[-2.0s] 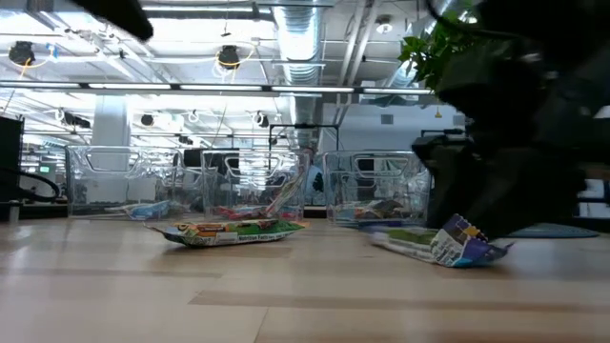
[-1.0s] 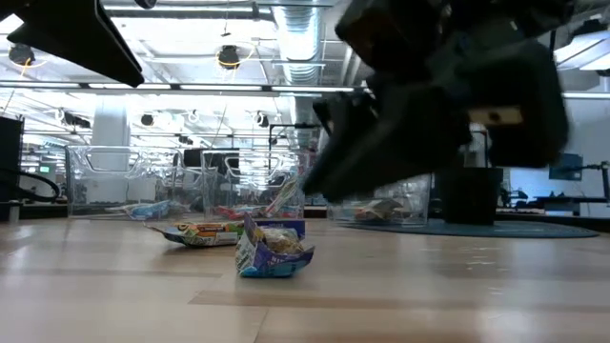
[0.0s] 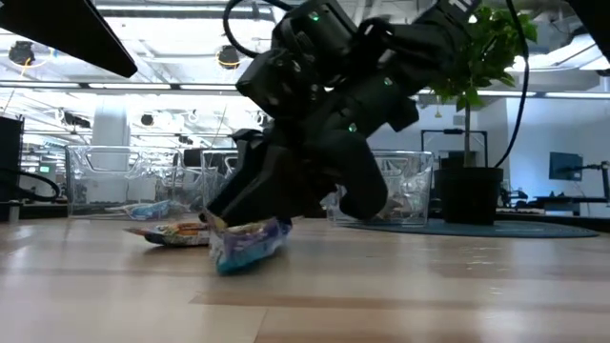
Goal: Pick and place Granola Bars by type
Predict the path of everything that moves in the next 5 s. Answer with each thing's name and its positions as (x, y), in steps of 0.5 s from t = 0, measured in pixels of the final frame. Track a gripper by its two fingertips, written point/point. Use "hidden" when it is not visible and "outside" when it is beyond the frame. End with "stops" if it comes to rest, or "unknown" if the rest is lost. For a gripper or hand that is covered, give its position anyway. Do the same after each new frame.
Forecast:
blue and purple granola bar: (249, 244) (238, 233) (241, 235) stops
green and orange granola bar: (206, 232) (262, 220) (265, 214) (274, 185) (315, 105) (365, 91) (373, 156) (367, 189) (368, 208) stops
robot's left gripper: (133, 65)/(135, 73) (134, 64)/(136, 71) (135, 63)/(138, 70) (136, 63)/(138, 70) (135, 64)/(137, 71) (132, 64)/(134, 71) (124, 98)/(125, 108) (120, 102)/(122, 112) (142, 101)/(146, 110) (197, 137)/(201, 147) (234, 147)/(242, 154)
robot's right gripper: (222, 237)/(211, 227) (259, 237)/(253, 230) (262, 238)/(258, 233) (262, 204)/(260, 201) (305, 125)/(305, 123) (359, 96)/(361, 96) (360, 162)/(362, 161) (359, 166)/(365, 164) (357, 97)/(363, 97) (455, 49)/(449, 52) (533, 27)/(509, 35)

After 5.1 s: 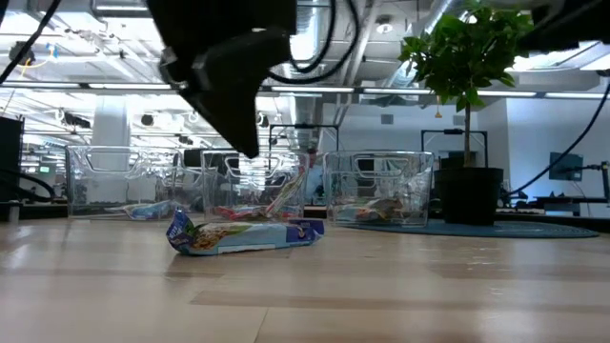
blue and purple granola bar: (245, 235) (245, 235) (245, 235) (245, 235) (244, 235) (242, 234) (244, 234) (248, 225) (264, 167) (270, 80) (262, 67)
robot's left gripper: (242, 149)/(250, 155) (278, 169)/(290, 168) (275, 185)/(287, 183) (262, 220)/(279, 221) (247, 236)/(260, 241) (241, 252)/(241, 265) (245, 250)/(244, 260) (260, 238)/(260, 244) (274, 184)/(274, 187) (262, 79)/(267, 83) (259, 72)/(265, 76)
robot's right gripper: (541, 37)/(516, 44) (579, 38)/(552, 43) (593, 28)/(564, 34) stops

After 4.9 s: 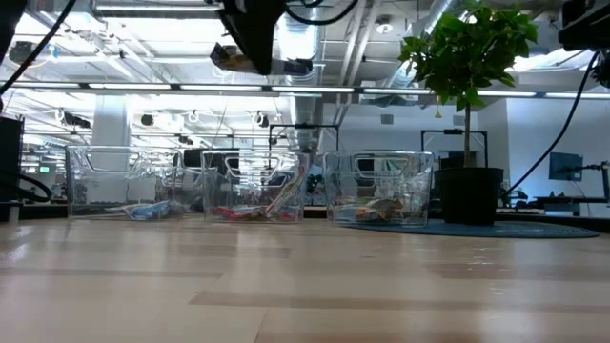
blue and purple granola bar: (261, 64) (265, 82) (244, 87) (206, 94) (186, 135) (167, 176) (155, 202) (153, 206) stops
robot's left gripper: (257, 68)/(263, 73) (263, 86)/(268, 91) (260, 89)/(262, 94) (175, 85)/(179, 89) (141, 124)/(149, 129) (152, 153)/(162, 156) (151, 158)/(166, 163) (173, 148)/(179, 153) (198, 69)/(196, 62) (163, 61)/(153, 50) (162, 77)/(151, 67)
robot's right gripper: (594, 30)/(564, 35) (594, 31)/(564, 37) (595, 32)/(565, 38) (595, 39)/(565, 43) (595, 34)/(565, 39) (595, 38)/(565, 42) (595, 38)/(565, 42) outside (490, 30)/(478, 34) (470, 42)/(463, 48) (484, 66)/(477, 72)

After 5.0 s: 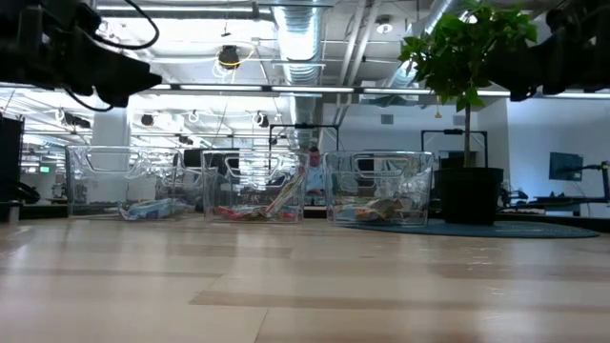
robot's left gripper: (162, 77)/(151, 67) (160, 83)/(147, 73) (152, 76)/(132, 66) (158, 75)/(141, 66) (162, 94)/(147, 83) stops
robot's right gripper: (484, 66)/(477, 72) (485, 80)/(477, 86) (479, 85)/(472, 91) (477, 85)/(470, 91) (472, 90)/(467, 95) stops

